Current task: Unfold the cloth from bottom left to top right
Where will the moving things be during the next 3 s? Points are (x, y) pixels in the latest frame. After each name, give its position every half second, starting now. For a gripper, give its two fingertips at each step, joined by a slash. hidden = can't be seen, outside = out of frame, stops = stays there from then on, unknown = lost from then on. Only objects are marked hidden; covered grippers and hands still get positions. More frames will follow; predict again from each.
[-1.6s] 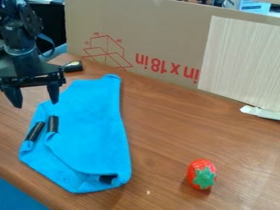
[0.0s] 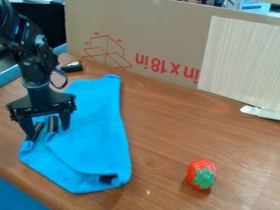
blue cloth: (80, 135) (79, 135) (77, 135) (76, 135) (79, 135) (85, 135) (104, 140)
black robot gripper: (31, 136)/(66, 130) (36, 139)/(57, 133) (40, 132)/(51, 129) (46, 120)/(54, 119) (93, 112)/(100, 111) (144, 106)/(152, 106) (178, 108)/(186, 108)

